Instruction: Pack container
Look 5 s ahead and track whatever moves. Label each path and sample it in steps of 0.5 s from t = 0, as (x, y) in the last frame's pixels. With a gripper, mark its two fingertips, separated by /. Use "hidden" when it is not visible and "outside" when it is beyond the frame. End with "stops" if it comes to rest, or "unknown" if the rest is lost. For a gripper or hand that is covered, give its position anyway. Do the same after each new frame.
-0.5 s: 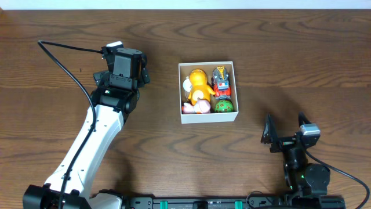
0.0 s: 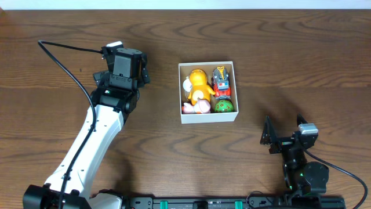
robot's left gripper: (106, 74)/(135, 66) (106, 74)/(135, 66) (104, 78)/(134, 70) (41, 118)/(79, 102) (37, 164)/(71, 146) (74, 133)/(99, 117) (83, 132)/(108, 117) (82, 126)/(109, 114) (89, 121)/(120, 115) (85, 122)/(115, 115) (85, 122)/(115, 115)

